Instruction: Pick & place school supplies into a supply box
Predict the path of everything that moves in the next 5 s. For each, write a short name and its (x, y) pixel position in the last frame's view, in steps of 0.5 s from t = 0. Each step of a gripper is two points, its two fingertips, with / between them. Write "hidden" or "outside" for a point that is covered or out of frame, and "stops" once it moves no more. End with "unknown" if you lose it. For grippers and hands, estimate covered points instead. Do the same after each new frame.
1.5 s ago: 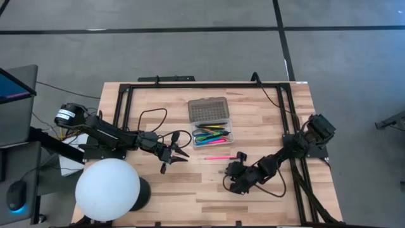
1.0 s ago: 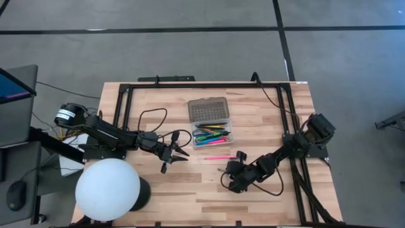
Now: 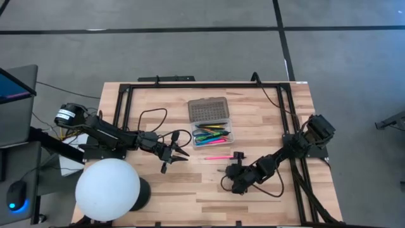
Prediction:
black and silver pen: (228, 172) (225, 156) (221, 141) (218, 131) stops
robot's left gripper: (190, 156)/(189, 159) (190, 156)/(189, 159) (190, 156)/(189, 159) (190, 156)/(189, 159) (190, 155)/(189, 159) (190, 157)/(188, 160) (190, 154)/(189, 158) (199, 157)/(198, 161) (219, 158)/(218, 161) (219, 158)/(218, 161) (214, 158)/(213, 161)
robot's right gripper: (227, 173)/(227, 173) (221, 174)/(221, 174) (218, 147)/(218, 147) (218, 136)/(218, 135) (218, 133)/(219, 130) (222, 141)/(223, 137) (235, 157)/(235, 153) (234, 162)/(234, 158) stops

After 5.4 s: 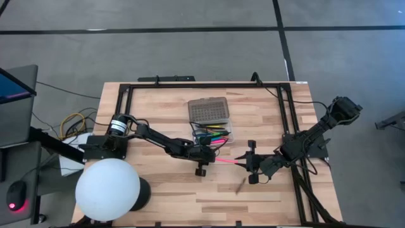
pink pen: (223, 160) (221, 159) (218, 157) (209, 159) (206, 159) (208, 162) (211, 164) stops
grey pen: (240, 186) (260, 203) (278, 213) (285, 217) stops
robot's left gripper: (211, 159)/(211, 159) (209, 158)/(209, 158) (204, 159)/(204, 159) (198, 159)/(198, 159) (193, 160)/(193, 161) (193, 159)/(193, 160) (199, 161)/(199, 161) (205, 163)/(205, 163) (201, 165)/(201, 165) stops
robot's right gripper: (235, 163)/(235, 160) (242, 167)/(242, 164) (248, 164)/(249, 162) (248, 164)/(249, 161) (248, 164)/(248, 161) (247, 163)/(248, 161) (247, 164)/(248, 161) (247, 164)/(247, 161) (233, 170)/(233, 167) (221, 169)/(221, 165) (222, 171)/(222, 168)

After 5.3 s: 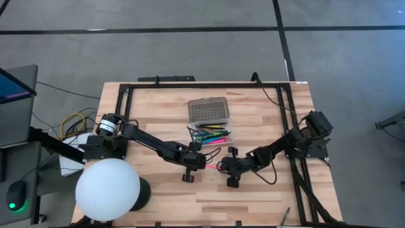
pink pen: (212, 166) (213, 167) (217, 165) (217, 156) (215, 135) (214, 128) stops
robot's left gripper: (201, 165)/(201, 165) (201, 159)/(201, 159) (191, 137)/(191, 137) (187, 134)/(187, 134) (186, 134)/(186, 134) (186, 135)/(186, 135) (185, 136)/(185, 136) (190, 135)/(190, 135) (191, 132)/(191, 132) stops
robot's right gripper: (223, 171)/(223, 170) (228, 170)/(228, 170) (231, 168)/(231, 168) (230, 158)/(230, 158) (225, 134)/(225, 134) (223, 135)/(224, 130) (241, 157)/(242, 151) (269, 188)/(271, 183) (277, 204)/(281, 201) (279, 213)/(281, 208) (289, 217)/(290, 213)

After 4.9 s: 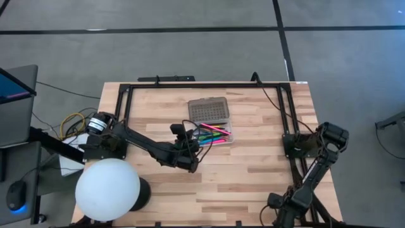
robot's right gripper: (288, 216)/(289, 211) (290, 219)/(291, 216) (288, 217)/(289, 214) (275, 206)/(275, 202) (261, 194)/(262, 190) (252, 207)/(253, 204) (251, 209)/(253, 206) (246, 210)/(249, 206) (250, 207)/(253, 202) (263, 210)/(266, 206) (263, 208)/(265, 205)

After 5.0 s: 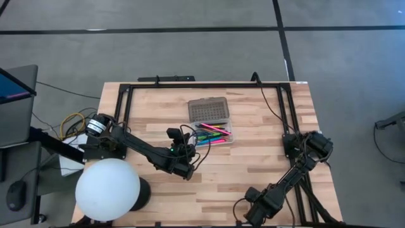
pink pen: (216, 129) (216, 129) (216, 129) (216, 129) (216, 129) (216, 129) (216, 129) (216, 129) (216, 129) (215, 130) (214, 139)
clear plastic supply box: (211, 122) (211, 122) (211, 122) (211, 122) (211, 122) (211, 122) (211, 122) (211, 122) (211, 122) (210, 123) (208, 133)
robot's left gripper: (189, 133)/(189, 133) (189, 133)/(189, 133) (188, 132)/(188, 132) (184, 131)/(184, 131) (179, 129)/(179, 129) (173, 126)/(173, 126) stops
robot's right gripper: (263, 208)/(265, 205) (257, 198)/(257, 197) (252, 191)/(252, 191) (237, 178)/(237, 178) (227, 159)/(227, 159) (220, 136)/(220, 136) (218, 133)/(219, 128) (210, 129)/(212, 126) (211, 115)/(213, 113) (207, 118)/(209, 116) (204, 131)/(205, 128)

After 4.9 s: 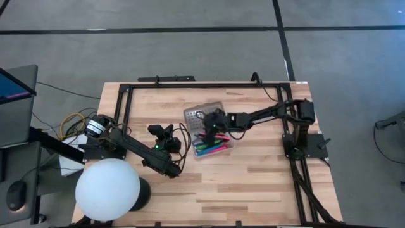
pink pen: (214, 136) (216, 151) (220, 156) stops
clear plastic supply box: (208, 130) (208, 146) (210, 153) stops
robot's left gripper: (171, 124)/(171, 124) (170, 124)/(170, 124) (166, 122)/(166, 122) (166, 120)/(166, 120) (191, 133)/(191, 133) (210, 125)/(210, 125) (182, 89)/(182, 89) (181, 114)/(181, 114) (184, 126)/(184, 126) (187, 129)/(187, 129) (187, 132)/(186, 133)
robot's right gripper: (204, 129)/(205, 126) (203, 147)/(203, 144) (208, 160)/(208, 157) (229, 184)/(230, 180) (234, 186)/(235, 181) (234, 186)/(235, 182) (234, 185)/(235, 181) (231, 183)/(232, 179) (234, 183)/(235, 180) (237, 178)/(238, 175) (236, 178)/(237, 175)

